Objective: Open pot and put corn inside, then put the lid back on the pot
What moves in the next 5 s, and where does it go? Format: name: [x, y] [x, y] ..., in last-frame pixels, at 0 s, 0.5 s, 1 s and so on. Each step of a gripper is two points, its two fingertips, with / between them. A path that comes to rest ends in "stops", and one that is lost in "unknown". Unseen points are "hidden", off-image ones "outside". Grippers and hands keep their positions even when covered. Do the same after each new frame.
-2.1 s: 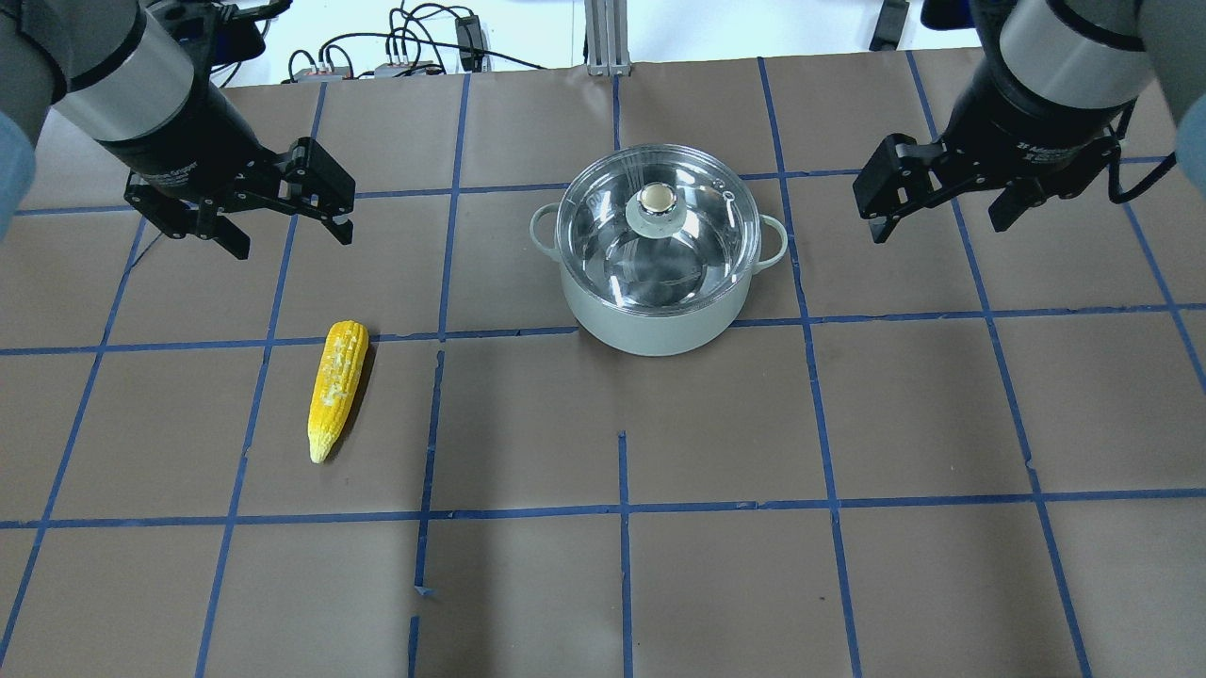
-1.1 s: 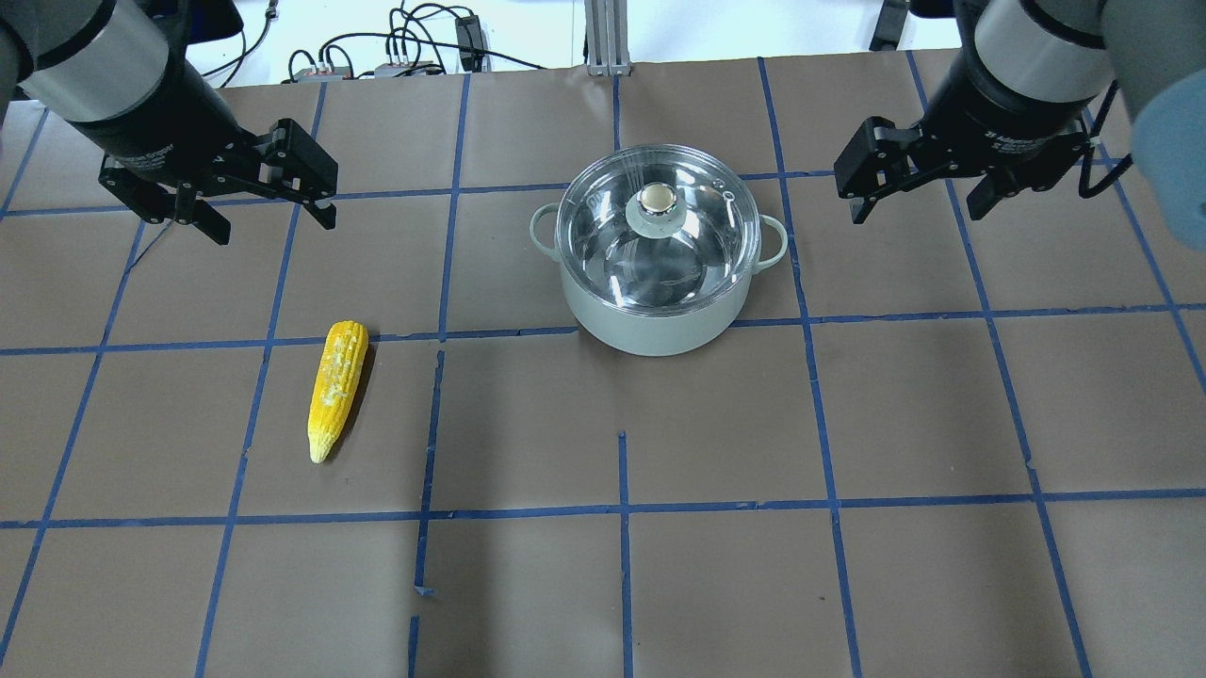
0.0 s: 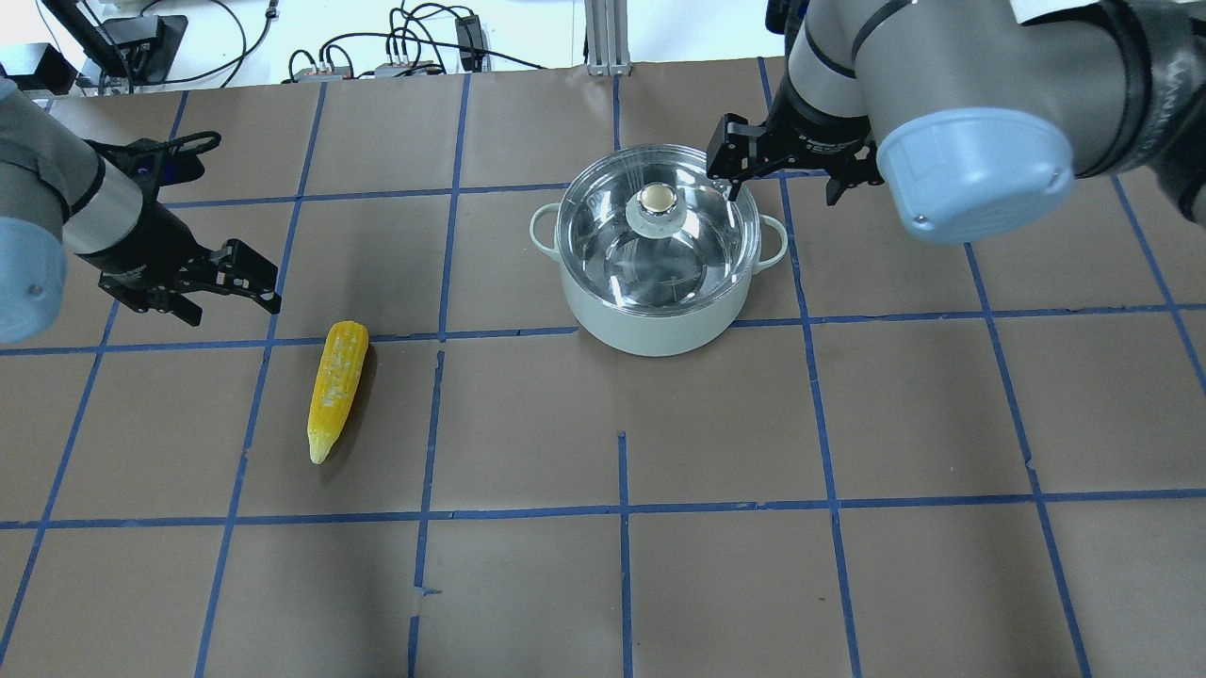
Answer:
yellow corn cob: [337, 390] [337, 390] [337, 390] [337, 390] [336, 385] [292, 356] [243, 324] [206, 306] [188, 296] stops
robot's left gripper: [199, 316]/[273, 305] [276, 335]/[344, 327] [306, 354]/[370, 350] [316, 361]/[378, 359] [329, 350]/[362, 350] [310, 331]/[327, 331] [257, 281]/[274, 281] [224, 262]/[244, 262] [209, 248]/[230, 248] stops
robot's right gripper: [737, 192]/[828, 197] [693, 195]/[777, 197] [689, 202]/[769, 186] [696, 209]/[776, 191] [707, 194]/[789, 176] [684, 188]/[767, 189] [672, 187]/[751, 193] [634, 198]/[711, 201] [632, 204]/[704, 207] [623, 211]/[685, 212] [636, 213]/[676, 213]

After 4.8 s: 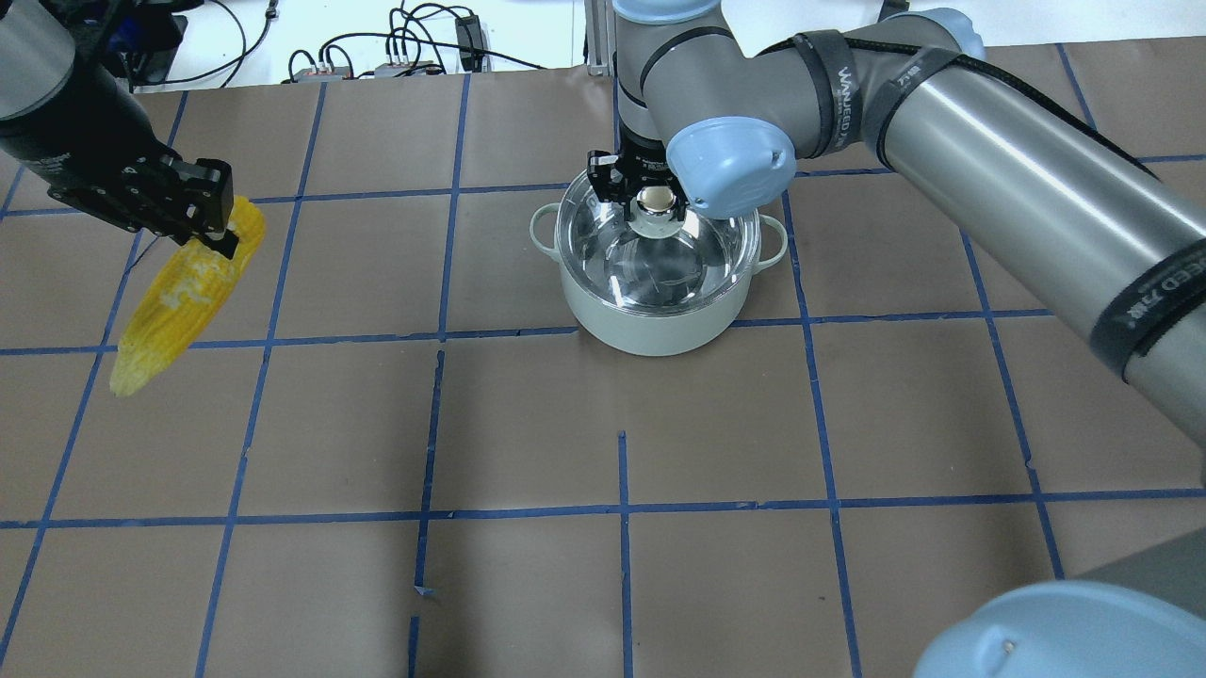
yellow corn cob: [183, 296] [184, 297] [208, 295] [276, 281] [399, 248] [543, 204] [632, 167] [645, 222] [649, 245] stops
glass pot lid: [658, 228] [658, 228] [676, 207] [758, 167] [860, 158] [917, 208] [946, 246] [945, 232] [940, 223] [924, 240] [868, 237]
robot's left gripper: [209, 250]/[229, 250] [210, 251]/[231, 251] [210, 249]/[232, 247] [263, 247]/[285, 242] [415, 200]/[435, 193] [554, 164]/[570, 155] [602, 138]/[617, 130] [614, 145]/[649, 124] [589, 145]/[659, 111] [483, 98]/[565, 94] [346, 180]/[438, 177]
robot's right gripper: [627, 212]/[682, 213] [638, 212]/[678, 212] [649, 193]/[692, 191] [709, 150]/[756, 144] [878, 106]/[932, 100] [911, 160]/[967, 154] [920, 220]/[979, 214] [922, 223]/[982, 216] [917, 201]/[976, 194] [912, 222]/[970, 216] [899, 222]/[956, 217]

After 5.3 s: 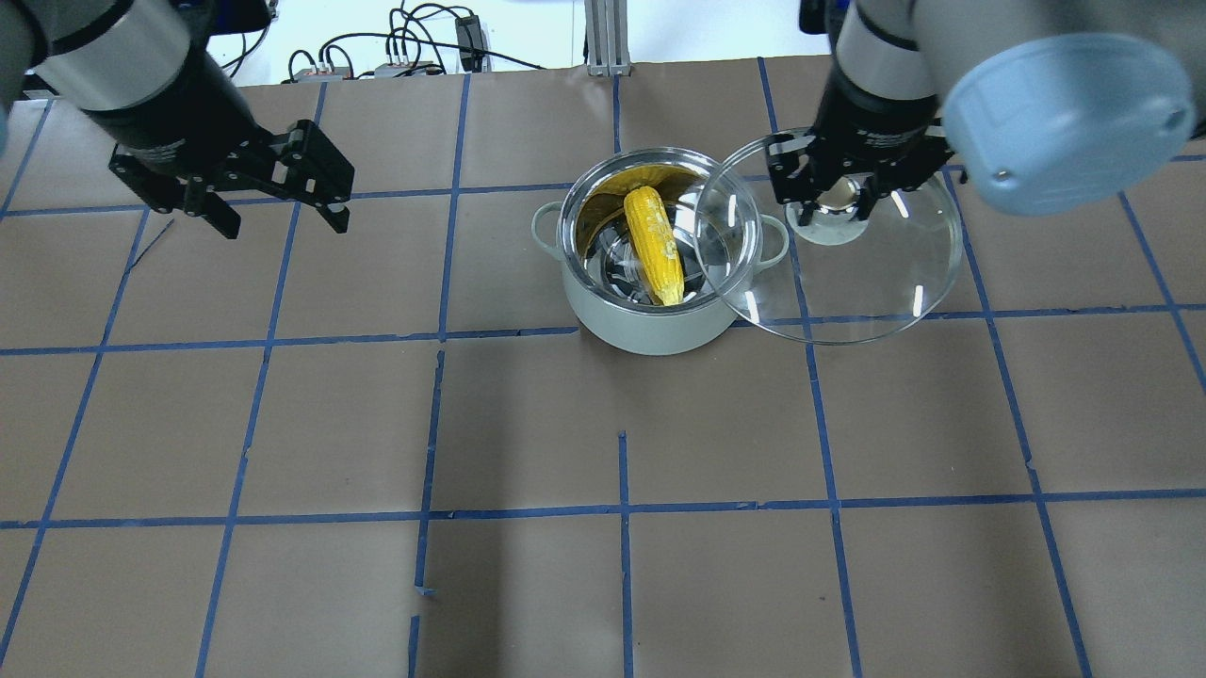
glass pot lid: [829, 235] [740, 223] [708, 227] [682, 232] [670, 238] [660, 239] [657, 231] stops
robot's left gripper: [242, 229]/[342, 224] [225, 251]/[323, 242] stops
robot's right gripper: [803, 217]/[856, 213] [715, 208]/[762, 206] [683, 207]/[726, 206] [663, 216]/[705, 215] [651, 225]/[692, 225] [641, 230]/[681, 230] [637, 210]/[678, 210] [638, 203]/[679, 203] [637, 204]/[678, 204] [627, 202]/[689, 202] [636, 192]/[702, 189]

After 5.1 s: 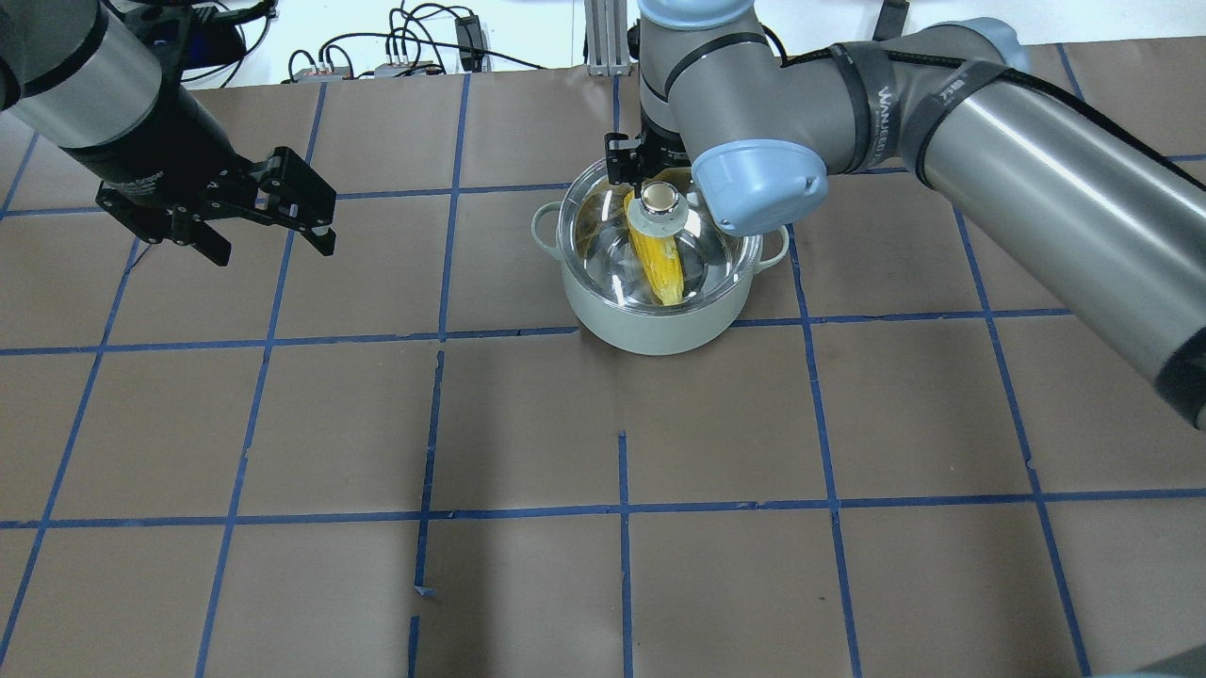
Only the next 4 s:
robot's right gripper: [640, 189]/[707, 186] [709, 179]/[790, 169] [787, 207]/[879, 199] [855, 242]/[958, 240] [872, 247]/[981, 242] [869, 234]/[976, 228] [851, 230]/[954, 227] stops

